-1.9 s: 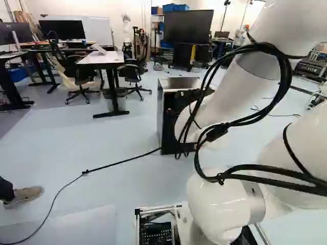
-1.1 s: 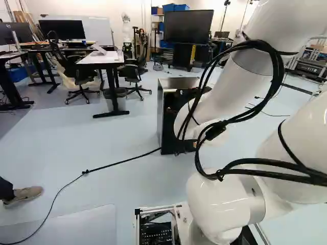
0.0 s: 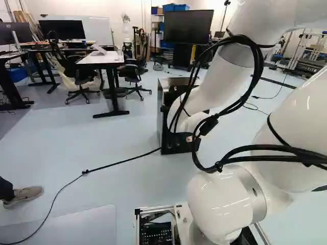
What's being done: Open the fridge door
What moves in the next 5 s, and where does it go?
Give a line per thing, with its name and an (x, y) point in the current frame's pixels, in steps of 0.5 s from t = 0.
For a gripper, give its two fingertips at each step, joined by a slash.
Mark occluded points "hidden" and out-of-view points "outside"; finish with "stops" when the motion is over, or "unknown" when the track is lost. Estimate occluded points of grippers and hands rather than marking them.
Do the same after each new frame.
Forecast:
robot gripper: (163, 107)/(194, 108) (159, 107)/(190, 108) (154, 106)/(184, 108) (150, 105)/(178, 108) (148, 104)/(171, 109) (147, 103)/(168, 110) (145, 103)/(164, 112) (146, 102)/(161, 113) (151, 101)/(161, 113) (155, 101)/(161, 113) (159, 101)/(162, 111)

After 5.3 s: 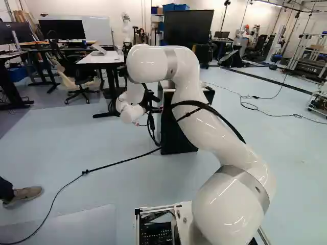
robot gripper: (160, 101)/(163, 111) (163, 100)/(166, 110) (165, 100)/(168, 109) (166, 100)/(169, 109) (168, 100)/(169, 109) (168, 100)/(170, 109) (168, 100)/(170, 108) (168, 100)/(170, 108) (170, 100)/(171, 108) stops

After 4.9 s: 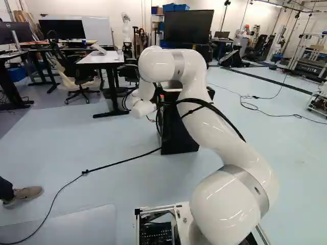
black mini fridge door: (184, 122) (184, 122) (184, 122) (184, 122) (184, 122) (184, 122) (185, 123) (186, 126) (188, 129) (191, 131) (196, 134)
robot gripper: (172, 100)/(173, 108) (171, 99)/(172, 108) (171, 99)/(172, 108) (171, 99)/(172, 107) (171, 98)/(172, 107) (171, 97)/(172, 106) (173, 98)/(174, 107) (177, 101)/(178, 110) (180, 104)/(182, 114) (187, 108)/(189, 118) (197, 112)/(199, 123)

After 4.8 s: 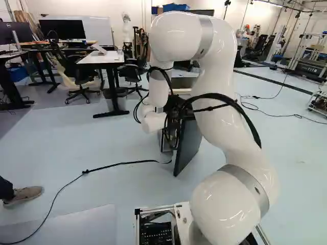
black mini fridge door: (194, 133) (200, 136) (201, 136) (203, 137) (204, 137) (204, 137) (204, 137) (204, 137) (204, 137) (209, 138) (216, 139)
black strap with cord: (86, 173) (87, 173) (88, 173) (90, 174) (91, 175) (91, 175) (91, 175) (91, 175) (91, 175) (95, 177) (100, 180)
robot gripper: (193, 111)/(195, 121) (204, 115)/(205, 126) (205, 117)/(207, 127) (207, 119)/(208, 129) (208, 121)/(208, 130) (208, 122)/(207, 131) (208, 122)/(206, 132) (209, 124)/(206, 133) (214, 121)/(211, 131) (224, 120)/(220, 130) (235, 118)/(230, 128)

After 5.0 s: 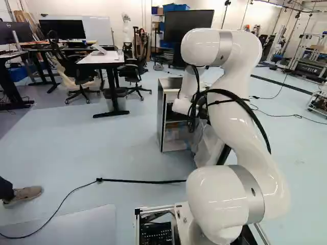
black mini fridge door: (216, 139) (221, 138) (224, 137) (227, 136) stops
black strap with cord: (100, 180) (105, 183) (111, 185) (115, 186) stops
robot gripper: (235, 118)/(230, 128) (244, 114)/(240, 124) (251, 111)/(247, 121) (256, 109)/(252, 118) (249, 109)/(246, 119) (239, 108)/(236, 118) (230, 106)/(228, 117) (223, 104)/(222, 115) (219, 102)/(219, 113) (218, 100)/(221, 111) (215, 99)/(223, 109)

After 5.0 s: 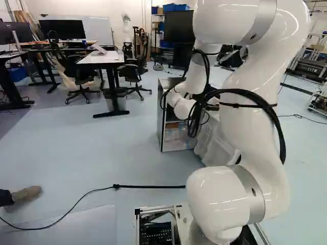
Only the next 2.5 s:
robot gripper: (215, 99)/(223, 109) (204, 98)/(222, 106) (186, 100)/(214, 104) (176, 104)/(207, 106) (171, 108)/(203, 109) (170, 109)/(204, 110)

